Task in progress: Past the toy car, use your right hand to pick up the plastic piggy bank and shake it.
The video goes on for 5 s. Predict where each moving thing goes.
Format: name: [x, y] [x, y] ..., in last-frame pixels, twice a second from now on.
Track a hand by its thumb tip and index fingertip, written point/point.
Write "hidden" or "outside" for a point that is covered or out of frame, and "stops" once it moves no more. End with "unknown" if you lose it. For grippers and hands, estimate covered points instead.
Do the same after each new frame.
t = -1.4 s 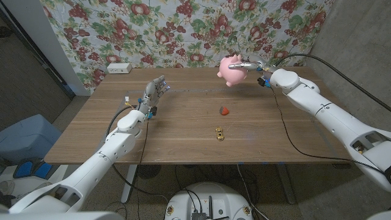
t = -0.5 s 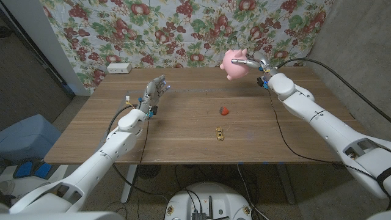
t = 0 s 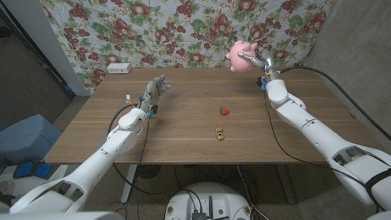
pink plastic piggy bank: [242, 57] [238, 60] [235, 63] [232, 67] [232, 68] [236, 61] [240, 55] [242, 52] [239, 54] [232, 58] [226, 62]
right robot hand: [238, 54]/[250, 48] [235, 57]/[245, 50] [231, 60]/[241, 53] [228, 63]/[237, 55] [228, 64]/[237, 56] [232, 58]/[243, 51] [236, 52]/[250, 46] [238, 50]/[252, 44] [234, 52]/[248, 44] [227, 57]/[241, 47] [221, 62]/[234, 50]

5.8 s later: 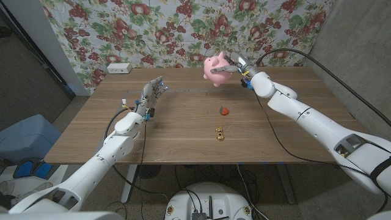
pink plastic piggy bank: [218, 70] [213, 75] [210, 79] [210, 83] [210, 86] [211, 89] [212, 91] [212, 90] stops
right robot hand: [211, 70]/[222, 57] [207, 75]/[217, 61] [203, 81]/[212, 66] [203, 85]/[210, 69] [203, 89]/[210, 72] [203, 92]/[210, 74] [204, 93]/[211, 76] [205, 93]/[211, 76] [206, 91]/[212, 75] [205, 87]/[211, 74] [205, 79]/[210, 71]

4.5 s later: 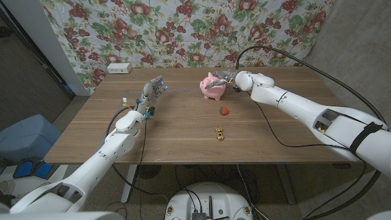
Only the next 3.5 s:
right robot hand: [205, 87]/[211, 74] [205, 79]/[210, 71] [206, 69]/[209, 68] [215, 58]/[214, 61] [228, 52]/[225, 56] [238, 51]/[233, 56] [246, 52]/[240, 57] [253, 54]/[246, 58]

